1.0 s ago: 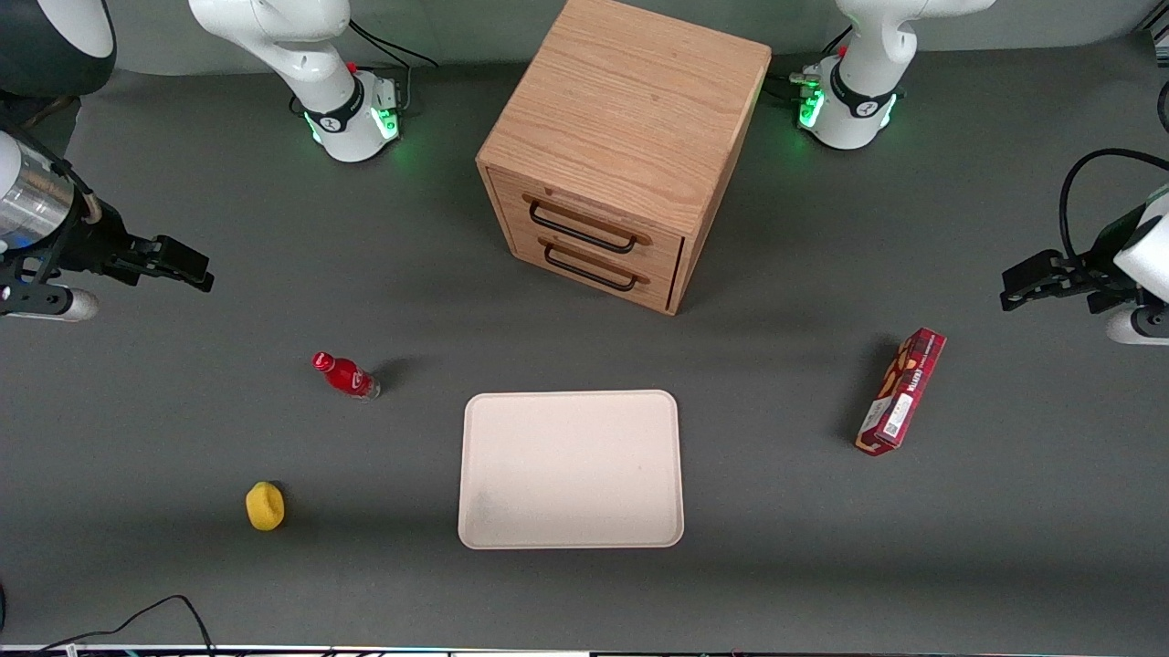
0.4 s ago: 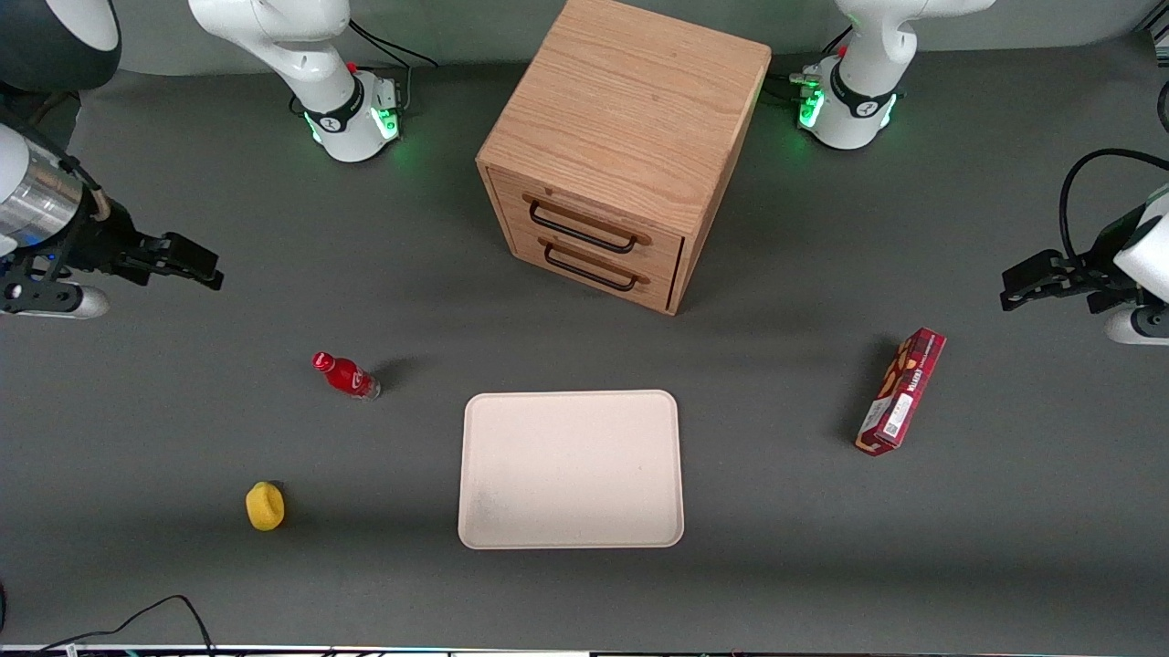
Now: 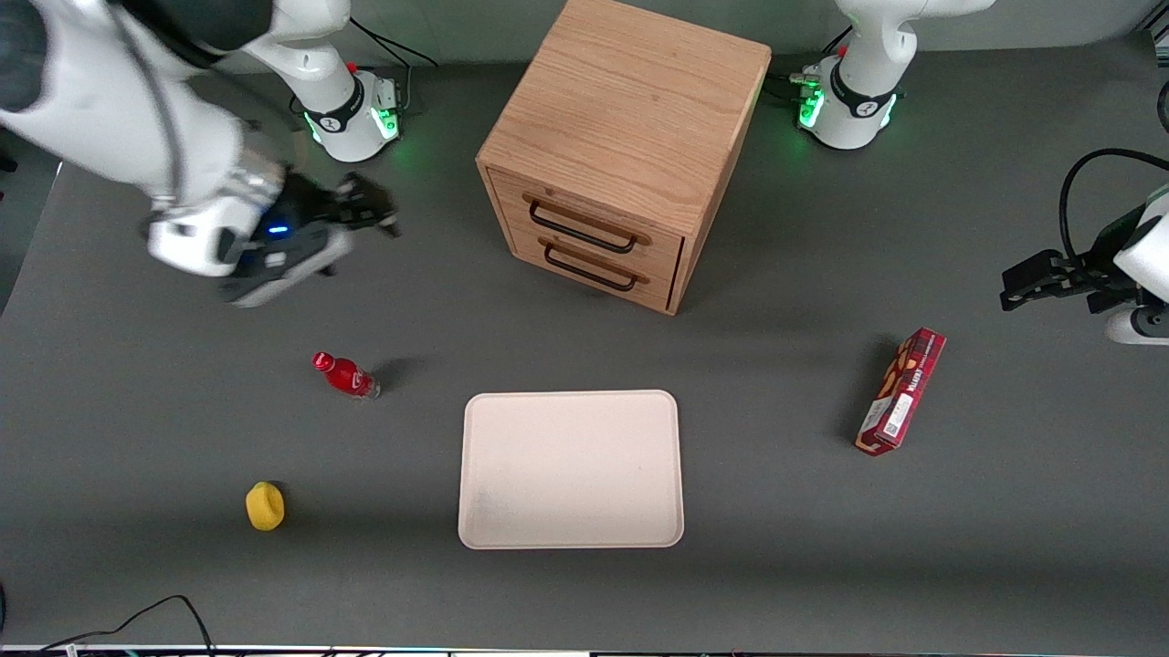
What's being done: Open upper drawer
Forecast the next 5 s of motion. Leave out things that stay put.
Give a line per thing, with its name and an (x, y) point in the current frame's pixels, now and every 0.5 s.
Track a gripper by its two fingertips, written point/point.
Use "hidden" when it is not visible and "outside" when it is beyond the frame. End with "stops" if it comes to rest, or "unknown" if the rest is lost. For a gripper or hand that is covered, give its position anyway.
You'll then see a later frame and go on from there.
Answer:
upper wooden drawer with black handle: (614, 153) (614, 153) (614, 153) (609, 164) (602, 177) (596, 191) (577, 233) (559, 270) (550, 290) stops
gripper: (332, 268)/(392, 233) (529, 260)/(566, 206) (564, 275)/(591, 221) (563, 279)/(588, 227) (569, 292)/(590, 240) (546, 335)/(568, 282) (498, 383)/(529, 332) (477, 414)/(513, 364) (451, 435)/(491, 384) (421, 425)/(470, 375) (192, 315)/(255, 299)

